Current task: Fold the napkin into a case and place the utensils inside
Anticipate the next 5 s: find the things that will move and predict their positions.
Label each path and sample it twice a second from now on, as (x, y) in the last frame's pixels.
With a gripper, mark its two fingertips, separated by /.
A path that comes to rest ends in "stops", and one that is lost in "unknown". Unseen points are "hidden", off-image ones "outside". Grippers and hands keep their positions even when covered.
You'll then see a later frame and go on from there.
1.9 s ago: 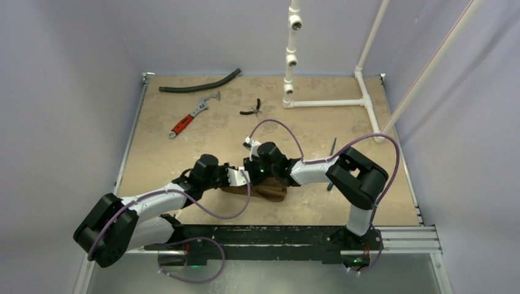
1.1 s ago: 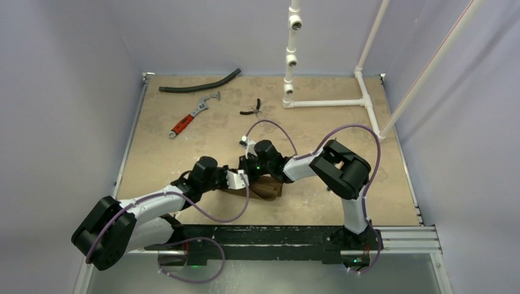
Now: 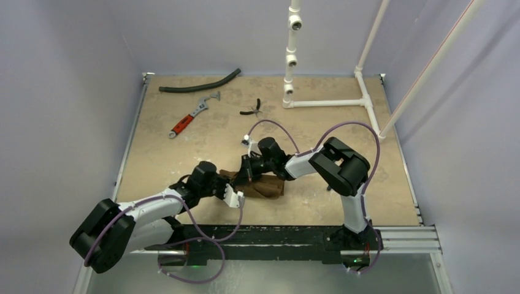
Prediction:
robot's left gripper: (231, 180)/(230, 181) (231, 184)/(231, 184) (231, 183)/(230, 184) (230, 184)/(230, 185) (227, 186)/(227, 187) (226, 186)/(225, 186) (223, 184)/(222, 184) (222, 183)/(221, 184) (221, 183)/(221, 183) (222, 178)/(220, 188) (224, 186)/(220, 197)
robot's right gripper: (234, 182)/(235, 182) (241, 164)/(246, 162) (263, 180)/(270, 172) (264, 201)/(269, 195) (262, 189)/(271, 180) (260, 200)/(268, 190) (266, 197)/(266, 195) (265, 190)/(265, 190) (263, 180)/(263, 180) stops

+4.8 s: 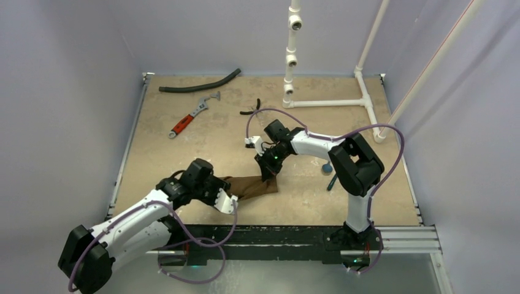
robot's left gripper: (224, 184)/(220, 195) (225, 194)/(225, 195) (236, 180)/(236, 182) (235, 185)/(235, 186) (235, 185)/(235, 186) (234, 183)/(234, 184) stops
robot's right gripper: (264, 180)/(264, 180) (264, 180)/(264, 180) (263, 180)/(263, 180) (262, 173)/(265, 169) (267, 172)/(268, 164) (255, 207)/(254, 199) (249, 208)/(248, 200) (251, 210)/(249, 202) (249, 202)/(248, 196) (256, 200)/(256, 200) (247, 187)/(247, 187)

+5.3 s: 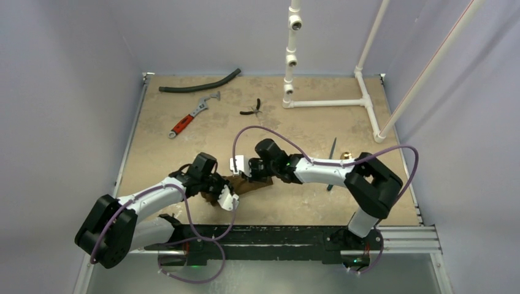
robot's left gripper: (231, 186)/(230, 186) (230, 182)/(229, 184) (233, 175)/(231, 182) (230, 194)/(229, 200) (225, 190)/(223, 201) (227, 186)/(227, 198) (223, 196)/(223, 197) (217, 190)/(217, 191) (215, 185)/(215, 186) stops
robot's right gripper: (245, 178)/(245, 178) (244, 173)/(244, 173) (243, 173)/(243, 173) (243, 173)/(243, 173) (242, 173)/(242, 173) (243, 173)/(243, 173) (243, 174)/(243, 174) (247, 178)/(247, 178) (248, 182)/(248, 182) (243, 185)/(245, 173) (231, 158)/(231, 156)

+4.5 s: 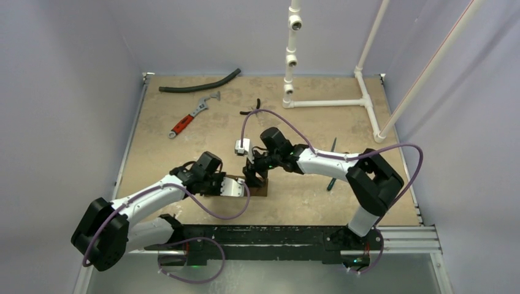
brown napkin: (233, 186) (234, 189) (234, 192) (235, 195) (234, 197) (232, 198) (232, 197) (231, 191) stops
robot's left gripper: (216, 185)/(215, 186) (216, 185)/(216, 185) (218, 182)/(217, 183) (219, 174)/(219, 180) (219, 175)/(218, 180) (220, 174)/(219, 180) (219, 173)/(218, 180) (209, 158)/(209, 168) (209, 184)/(205, 192) (211, 179)/(210, 181) (211, 181)/(211, 182)
robot's right gripper: (243, 185)/(245, 172) (230, 159)/(230, 158) (224, 179)/(224, 179) (225, 181)/(225, 180) (233, 171)/(233, 170) (233, 197)/(233, 197) (232, 201)/(232, 201) (234, 196)/(234, 196) (236, 196)/(236, 196) (238, 196)/(238, 196) (216, 145)/(216, 144)

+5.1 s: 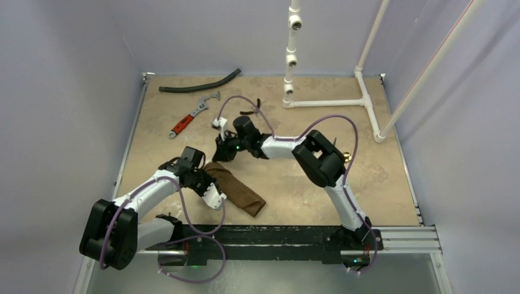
brown napkin: (235, 189) (236, 195) (237, 197) (239, 196) (240, 194) (241, 192) (243, 191) (249, 192) (263, 184) (264, 172) (252, 163)
robot's left gripper: (211, 182)/(211, 183) (215, 179)/(204, 194) (212, 175)/(201, 195) (217, 172)/(206, 193) (217, 163)/(209, 186) (217, 164)/(206, 184) (224, 160)/(211, 175) (222, 171)/(221, 172) (235, 180)/(234, 182) (240, 184)/(240, 185) (227, 178)/(227, 176)
robot's right gripper: (212, 160)/(213, 159) (213, 173)/(213, 173) (212, 161)/(213, 160) (224, 179)/(224, 179) (225, 185)/(225, 185) (227, 183)/(227, 183) (230, 183)/(230, 183) (231, 183)/(231, 183) (237, 146)/(237, 146) (263, 123)/(264, 121) (245, 158)/(245, 158)

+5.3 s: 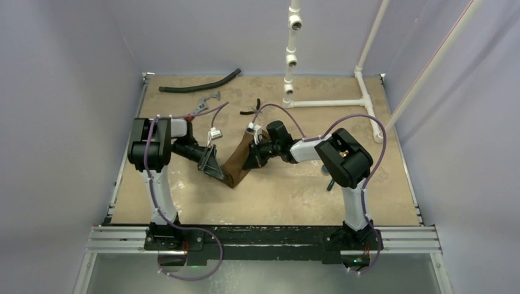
blue spoon: (330, 158) (330, 158) (330, 158) (330, 158) (328, 157) (325, 156) (304, 157) (271, 152) (255, 155) (250, 152) (249, 131)
robot's left gripper: (225, 177)/(225, 176) (212, 140)/(224, 154) (227, 126)/(239, 141) (232, 156)/(238, 164) (234, 158)/(235, 161) (234, 159)/(233, 174) (234, 139)/(232, 161) (235, 117)/(229, 146) (236, 128)/(227, 144) (231, 135)/(230, 136) (224, 118)/(224, 119)
robot's right gripper: (243, 167)/(243, 167) (240, 161)/(241, 160) (279, 124)/(298, 123) (313, 137)/(328, 142) (322, 144)/(337, 150) (328, 145)/(330, 146) (304, 146)/(304, 146) (260, 135)/(260, 135) (239, 144)/(239, 144) (232, 145)/(234, 141) (263, 117)/(275, 116)

